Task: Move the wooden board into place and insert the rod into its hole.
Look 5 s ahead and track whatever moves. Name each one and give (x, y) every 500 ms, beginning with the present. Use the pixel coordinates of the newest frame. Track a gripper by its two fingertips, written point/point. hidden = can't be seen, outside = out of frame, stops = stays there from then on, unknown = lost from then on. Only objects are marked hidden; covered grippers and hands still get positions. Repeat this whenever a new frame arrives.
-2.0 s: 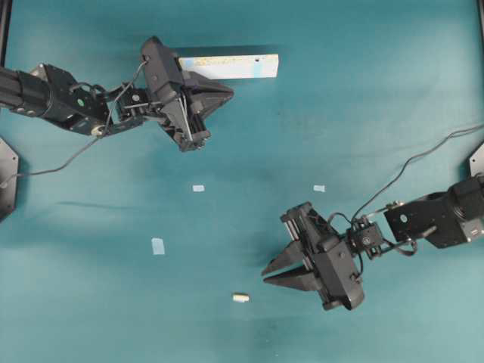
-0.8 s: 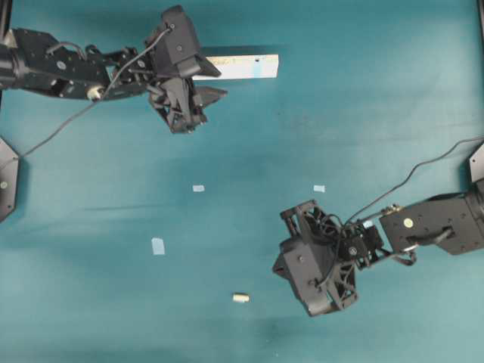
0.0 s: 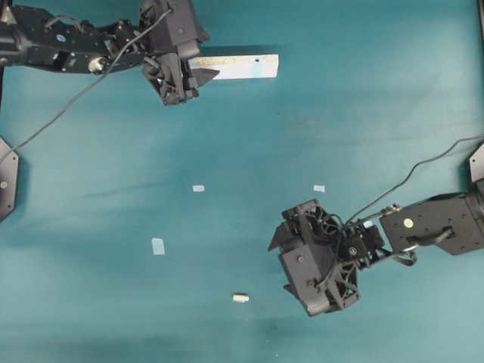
white wooden board: (228, 67) (228, 66) (228, 61) (239, 79) (257, 110) (275, 141) (271, 167) (270, 179) stops
robot's left gripper: (205, 32)/(217, 77) (197, 50)/(207, 92) (198, 61)/(202, 75) (199, 64)/(202, 77) (221, 93)/(224, 107) (243, 138)/(245, 152) (244, 161)/(245, 175) (246, 174)/(247, 188) (245, 177)/(246, 191) (245, 174)/(247, 194) (242, 169)/(245, 198)

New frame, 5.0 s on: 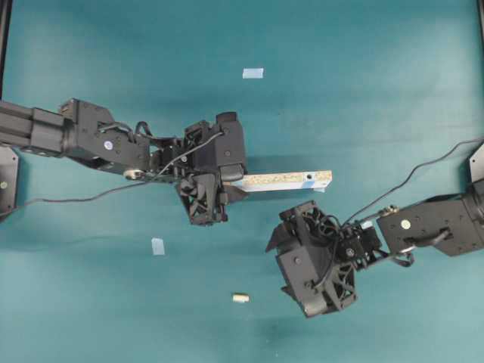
robot's left gripper: (242, 169)/(245, 198) (238, 162)/(242, 209) (232, 164)/(236, 211) (228, 165)/(232, 212) stops
robot's right gripper: (279, 298)/(263, 249) (277, 300)/(261, 250) (262, 298)/(252, 246) (232, 315)/(236, 265) (225, 315)/(229, 270) (215, 317)/(220, 274) (222, 311)/(225, 280) (220, 312)/(225, 282) (224, 298)/(225, 292) (223, 297)/(224, 290) (216, 304)/(216, 297)

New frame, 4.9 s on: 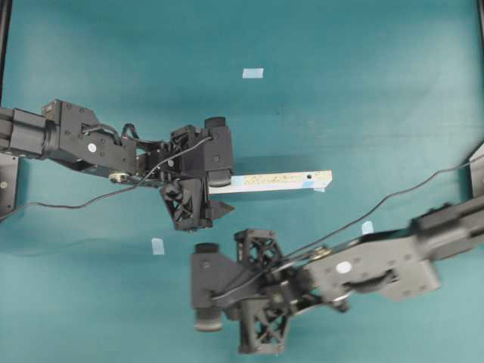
short wooden rod: hidden hidden hidden hidden hidden (317, 156) (315, 150) (313, 150) (305, 157) (300, 168) (300, 171)
robot's left gripper: (226, 166)/(230, 212) (225, 166)/(229, 212) (225, 166)/(229, 212) (225, 166)/(229, 212) (225, 166)/(229, 212) (225, 158)/(231, 204) (236, 159)/(242, 200) (239, 175)/(241, 188) stops
robot's right gripper: (213, 304)/(213, 297) (244, 248)/(244, 241) (288, 198)/(287, 192) (303, 166)/(303, 160) (318, 162)/(317, 156) (320, 157)/(320, 151) (318, 151)/(318, 145) (317, 151)/(317, 145) (308, 156)/(307, 150) (303, 168)/(302, 163) (303, 171)/(303, 165)

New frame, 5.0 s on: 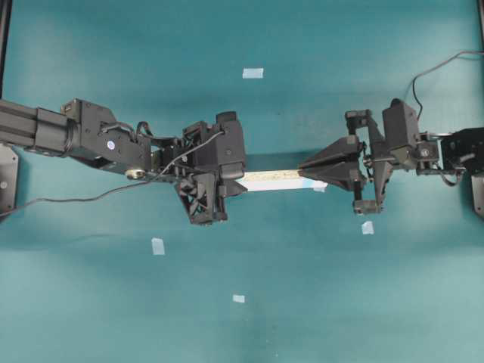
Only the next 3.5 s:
short wooden rod: (300, 171) (305, 172) (310, 173) (311, 173) (308, 172) (306, 173) stops
robot's right gripper: (303, 170)/(303, 165) (309, 172)/(308, 166) (317, 176)/(317, 170) (317, 174)/(317, 169) (315, 177)/(316, 172) (315, 182)/(315, 176) (312, 183)/(312, 178) (310, 192)/(311, 172)

